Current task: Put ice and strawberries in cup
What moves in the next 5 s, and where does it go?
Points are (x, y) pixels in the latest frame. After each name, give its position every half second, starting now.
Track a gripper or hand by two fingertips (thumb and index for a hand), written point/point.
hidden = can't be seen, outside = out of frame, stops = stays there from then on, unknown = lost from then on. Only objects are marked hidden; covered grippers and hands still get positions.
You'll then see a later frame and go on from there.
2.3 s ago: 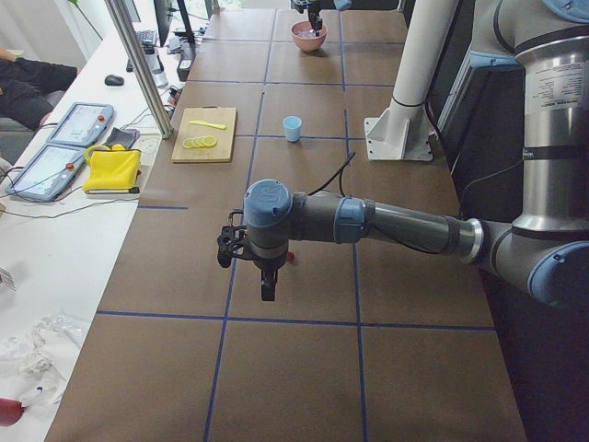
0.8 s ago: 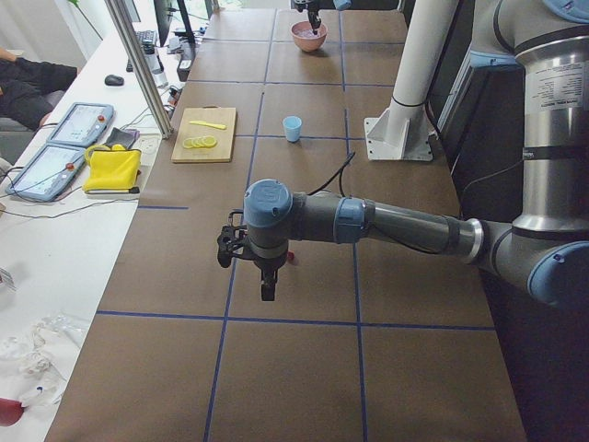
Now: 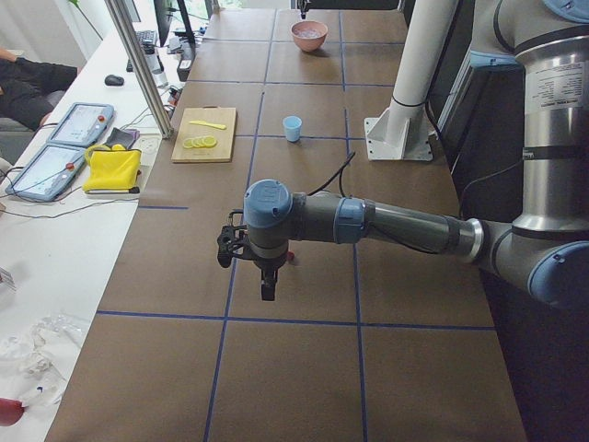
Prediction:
clear ice cube: (303, 18) (300, 37) (297, 57) (295, 77) (294, 95) (294, 108) hidden hidden hidden hidden hidden
robot's left gripper: (270, 295)/(273, 261) (273, 297)/(275, 263) (273, 295)/(275, 262) (273, 286)/(277, 254) (272, 269)/(276, 241) (269, 260)/(272, 233) (267, 258)/(271, 231) (267, 257)/(270, 230) (271, 253)/(274, 227) (273, 253)/(275, 229) (277, 264)/(278, 240)
robot's right gripper: (304, 18)/(302, 16) (279, 12)/(278, 11) (278, 41)/(278, 39) (294, 77)/(294, 75) (297, 102)/(297, 99) (291, 112)/(292, 109) (289, 116)/(289, 113) (289, 119)/(289, 108) (287, 110)/(288, 98) (282, 69)/(282, 58) (275, 36)/(273, 26)

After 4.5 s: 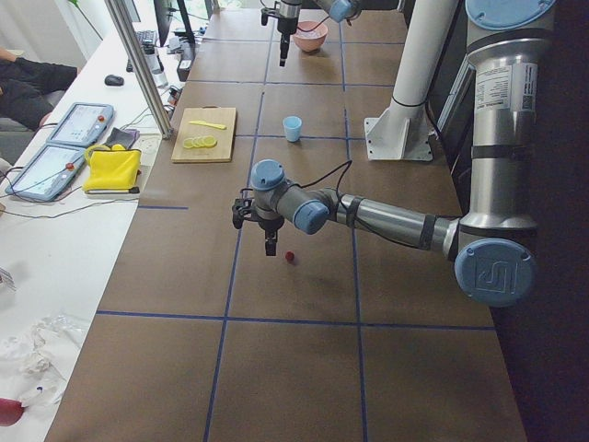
robot's left gripper: (273, 254)/(275, 230) (277, 264)/(278, 240) (285, 266)/(285, 243) (290, 265)/(290, 242) (291, 266)/(290, 245) (291, 262)/(290, 250) (289, 253)/(289, 245) (284, 210)/(283, 203) (291, 145)/(289, 139) (299, 120)/(296, 115) (295, 117)/(293, 112)
robot's right gripper: (281, 66)/(282, 55) (275, 34)/(273, 24) (274, 22)/(272, 12) (274, 19)/(272, 9) (274, 19)/(272, 10) (274, 19)/(272, 9) (274, 16)/(272, 7) (278, 6)/outside outside (288, 1)/outside (288, 0)/outside

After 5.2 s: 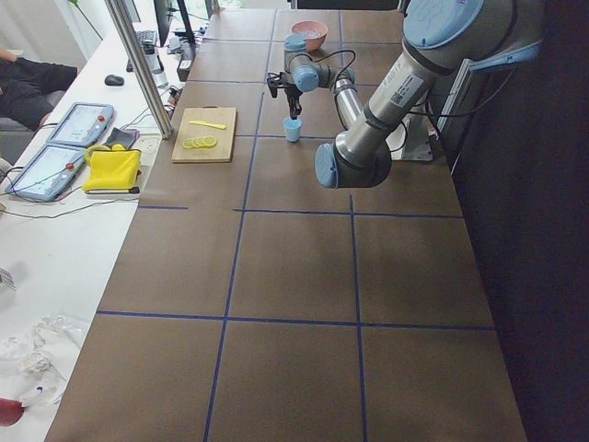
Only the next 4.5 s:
human hand on the left: outside outside outside outside outside outside outside (37, 67)/(45, 73) (73, 71)/(80, 76) (109, 74)/(116, 78)
human hand, with wristwatch on the right: outside outside outside outside outside outside outside (49, 57)/(59, 60) (85, 52)/(94, 52) (121, 47)/(129, 44)
robot's left gripper: (295, 119)/(293, 114) (296, 122)/(293, 117) (296, 124)/(291, 110) (286, 132)/(283, 117) (270, 160)/(273, 144) (244, 207)/(254, 188) (222, 256)/(236, 231) (223, 300)/(236, 270) (241, 330)/(250, 296) (244, 338)/(251, 303)

